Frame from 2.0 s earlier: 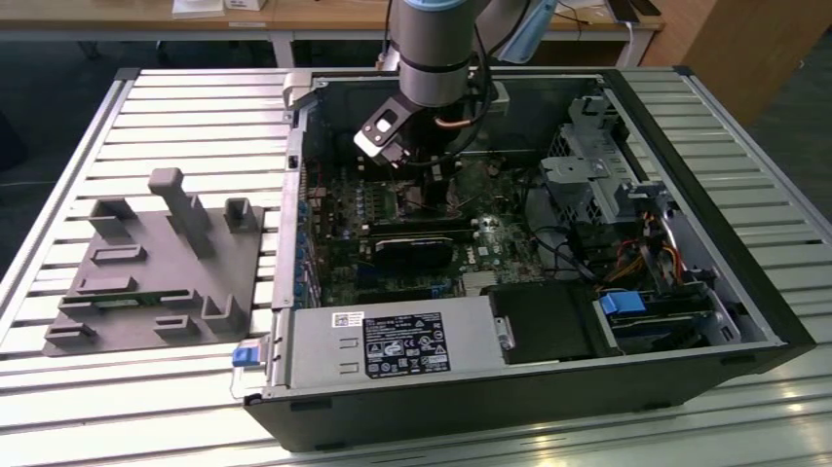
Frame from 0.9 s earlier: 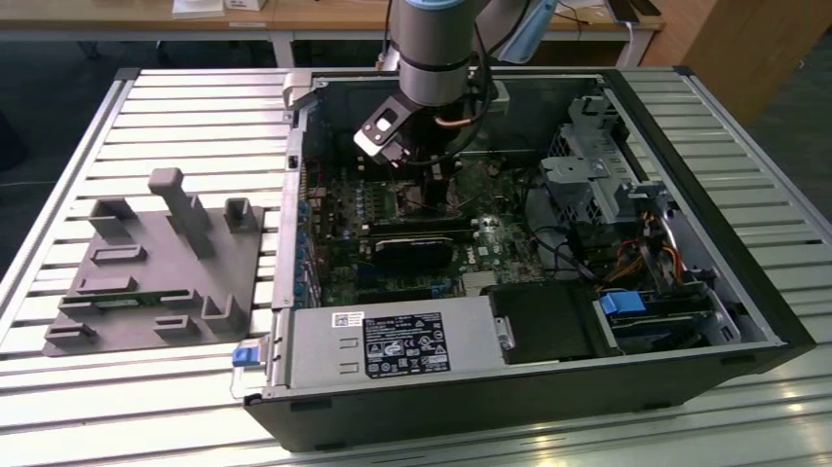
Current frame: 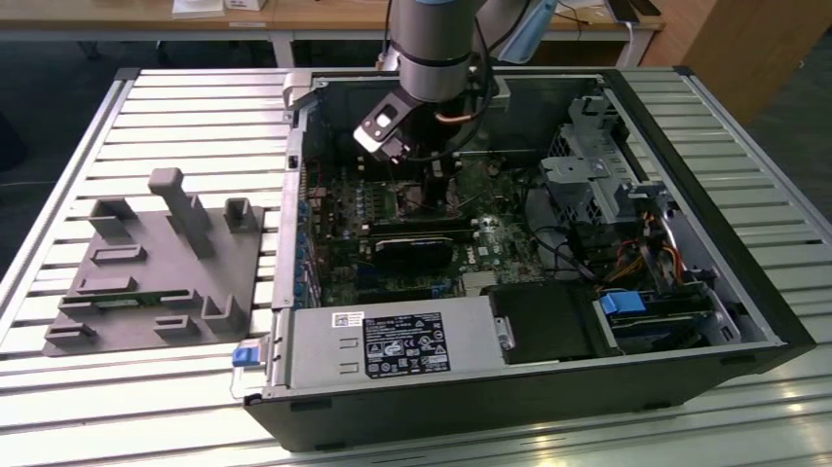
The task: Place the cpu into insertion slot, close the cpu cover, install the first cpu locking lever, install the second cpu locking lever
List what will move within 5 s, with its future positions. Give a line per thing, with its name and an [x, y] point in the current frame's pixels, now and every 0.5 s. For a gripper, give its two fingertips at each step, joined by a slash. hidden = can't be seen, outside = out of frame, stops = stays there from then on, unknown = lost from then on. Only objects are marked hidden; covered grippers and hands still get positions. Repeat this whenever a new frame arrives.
gripper: [428, 215]/[422, 189] [427, 211]/[423, 191] [426, 205]/[424, 196] [426, 201]/[425, 199] [426, 199]/[425, 199] [426, 198]/[426, 198] [426, 198]/[426, 197] stops

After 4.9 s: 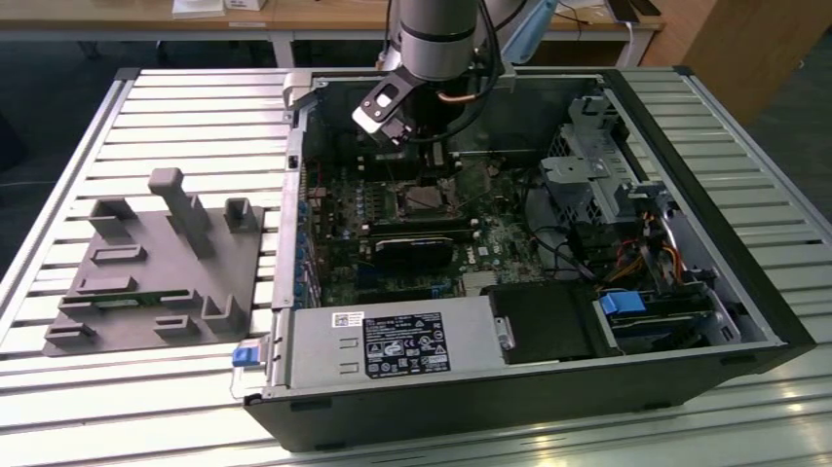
gripper: [426, 192]/[426, 191] [427, 188]/[427, 188] [427, 186]/[427, 186] [427, 185]/[427, 185] [427, 183]/[427, 183] [427, 182]/[427, 182] [427, 181]/[427, 181] [428, 181]/[428, 180] [431, 180]/[431, 180] [436, 180]/[436, 179] [441, 180]/[441, 179]

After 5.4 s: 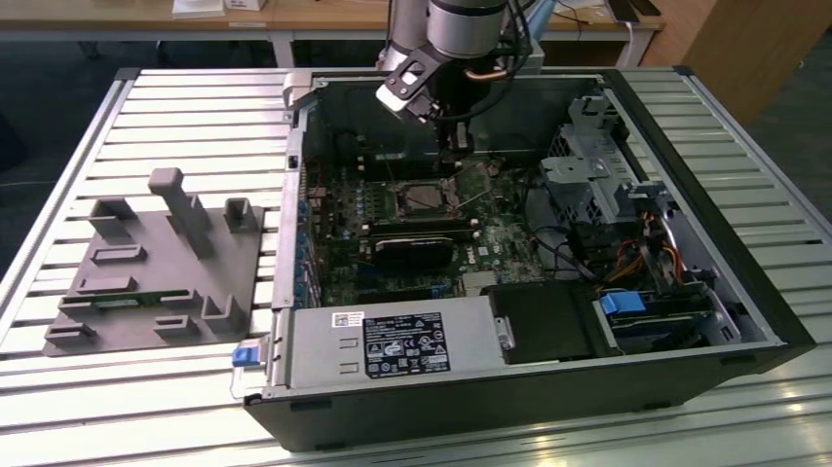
gripper: [444, 179]/[444, 179] [445, 176]/[445, 176] [449, 176]/[449, 175] [459, 175]/[459, 175] [467, 175]/[467, 175] [470, 176]/[470, 176] [472, 177]/[472, 176] [485, 176]/[485, 176] [490, 176]/[490, 176] [494, 176]/[494, 176] [497, 177]/[497, 176]

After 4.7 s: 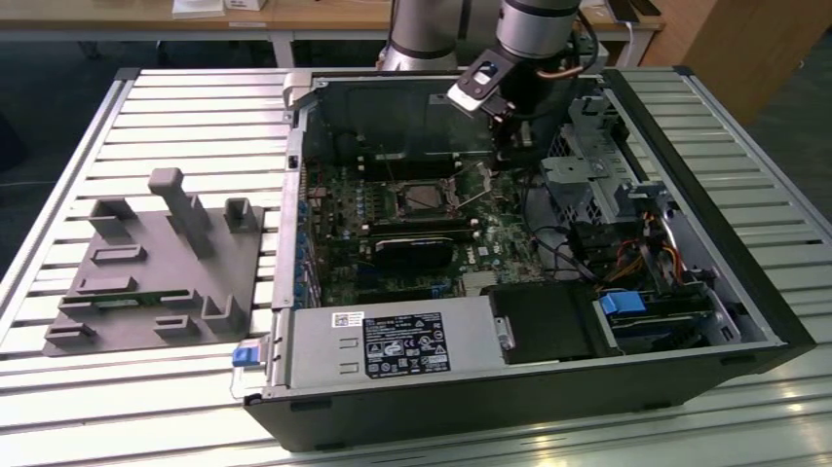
metal cpu socket cover: [469, 184] [469, 184] [469, 184] [469, 184] [469, 184] [466, 183] [463, 182] [459, 180] [456, 179] [451, 179] [445, 181]
gripper: [496, 176]/[495, 176] [498, 177]/[498, 176] [499, 178]/[499, 178] [498, 181]/[498, 181] [497, 182]/[497, 182] [491, 182]/[491, 182] [483, 183]/[483, 182] [476, 183]/[476, 183] [469, 184]/[469, 183] [465, 184]/[464, 183] [459, 184]/[459, 184]

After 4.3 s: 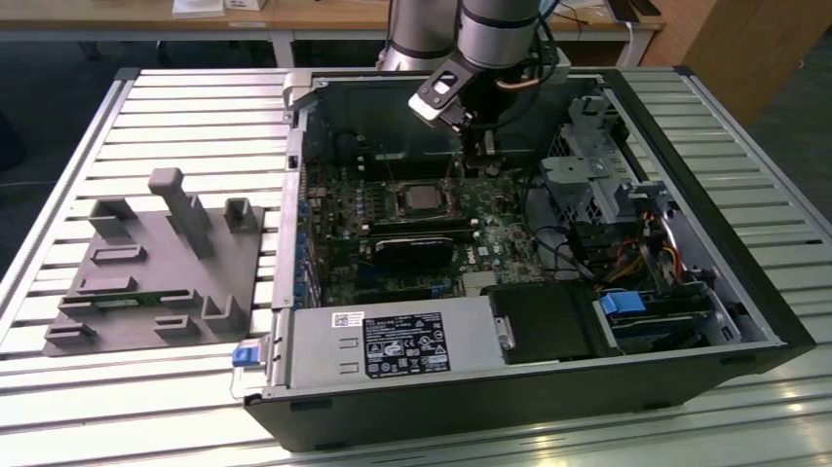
metal cpu socket cover: [454, 178] [447, 180] [441, 183] [435, 186] [429, 188] [426, 191] [425, 193] stops
gripper: [466, 184]/[466, 183] [461, 184]/[461, 183] [457, 184]/[457, 184] [453, 185]/[453, 185] [448, 187]/[448, 187] [441, 189]/[441, 189] [441, 190]/[441, 190] [435, 194]/[435, 194] [425, 196]/[425, 196] [417, 197]/[417, 197] [412, 199]/[412, 199]

